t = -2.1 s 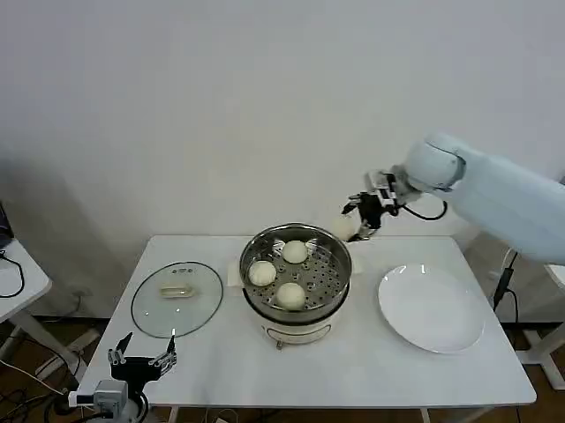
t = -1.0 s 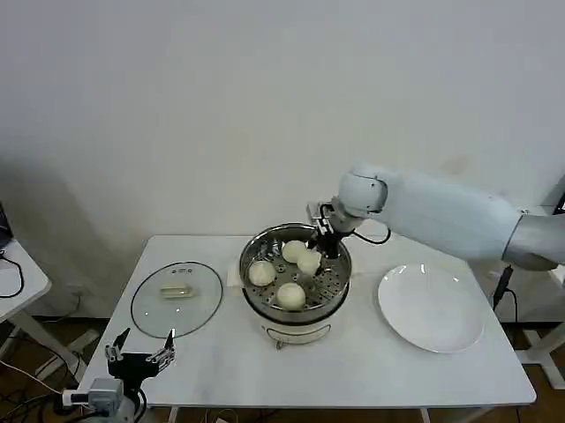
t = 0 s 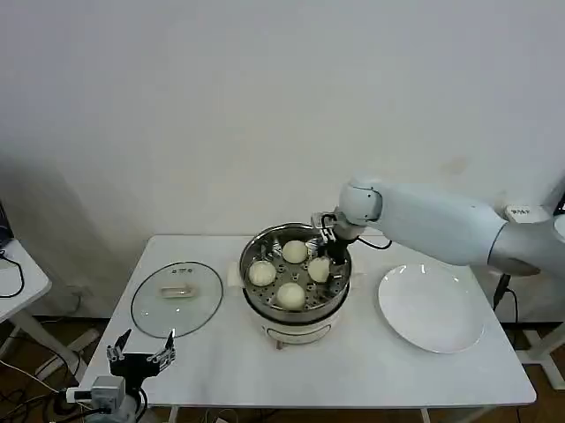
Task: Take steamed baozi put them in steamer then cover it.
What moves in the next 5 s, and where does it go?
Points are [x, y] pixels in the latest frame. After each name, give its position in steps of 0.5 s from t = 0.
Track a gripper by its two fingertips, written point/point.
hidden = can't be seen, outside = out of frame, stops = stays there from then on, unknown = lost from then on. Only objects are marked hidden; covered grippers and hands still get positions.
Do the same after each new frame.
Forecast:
robot's left gripper: [136, 323]/[172, 325] [141, 321]/[177, 323] [145, 318]/[181, 320] [150, 319]/[186, 322] [155, 326]/[191, 329] [156, 324]/[191, 328] [154, 322]/[189, 326] [148, 305]/[181, 315] [164, 284]/[181, 302] [178, 281]/[185, 300] [177, 276]/[181, 295]
robot's right gripper: [324, 284]/[316, 259] [327, 274]/[320, 248] [337, 255]/[331, 226] [339, 220]/[347, 189] [359, 189]/[382, 161] [394, 220]/[424, 202] [407, 292]/[438, 285] [412, 317]/[443, 313] stops

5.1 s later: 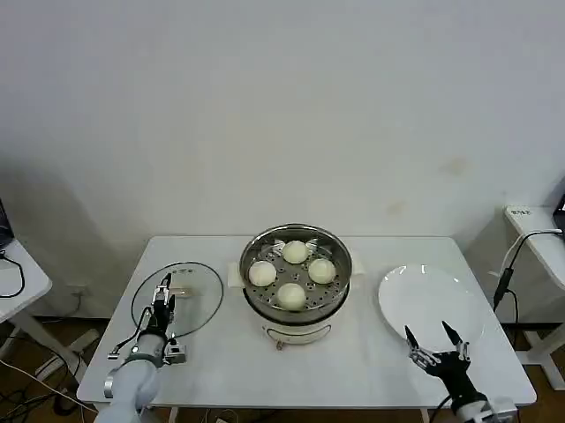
glass lid with cream handle: [177, 300] [177, 300] [177, 300] [177, 300] [177, 300] [174, 300] [161, 293] [144, 284] [165, 258] [209, 259] [252, 259]
robot's left gripper: [175, 275]/[179, 294] [176, 272]/[180, 291] [177, 265]/[181, 283] [177, 258]/[181, 277] [178, 268]/[179, 271] [179, 274]/[179, 274] [169, 274]/[169, 274] [149, 257]/[149, 257] [165, 225]/[165, 225] [213, 229]/[213, 229] [256, 228]/[256, 228]

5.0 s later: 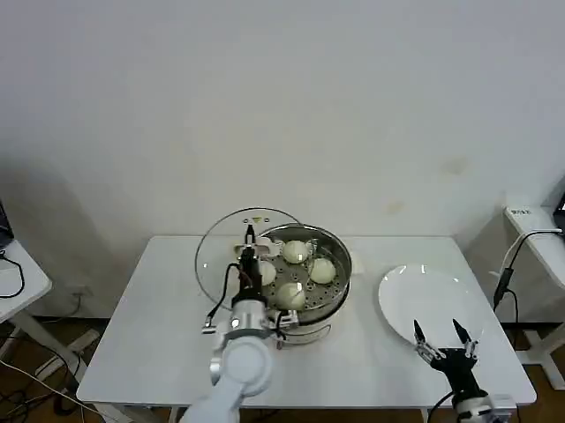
glass lid with cream handle: [252, 259] [277, 258] [289, 260] [293, 263] [296, 266] stops
robot's left gripper: [256, 228]/[256, 228] [283, 228]/[283, 228] [293, 230]/[293, 230] [299, 234]/[299, 234] [300, 237]/[300, 237] [300, 238]/[300, 238] [298, 221]/[300, 244] [296, 219]/[299, 242] [296, 220]/[301, 244] [291, 227]/[297, 250] [274, 230]/[283, 254]
robot's right gripper: [418, 315]/[451, 315] [421, 315]/[453, 315] [419, 317]/[451, 317] [418, 320]/[450, 320] [417, 323]/[449, 322] [417, 324]/[448, 323] [416, 325]/[447, 324] [413, 327]/[445, 326] [415, 328]/[447, 327] [415, 328]/[446, 327] [418, 325]/[450, 324]

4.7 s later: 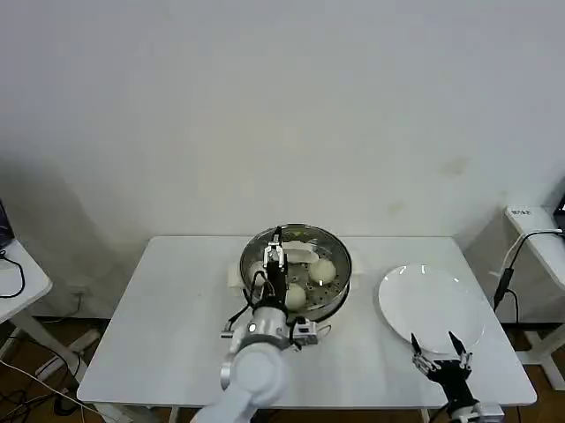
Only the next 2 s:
robot's left gripper: [287, 229]/[293, 253] [255, 228]/[270, 253] [203, 261]/[233, 280] [188, 308]/[220, 321] [179, 320]/[213, 331]
robot's right gripper: [415, 329]/[447, 328] [417, 320]/[449, 320] [425, 315]/[458, 314] [417, 319]/[449, 317] [415, 325]/[447, 322]

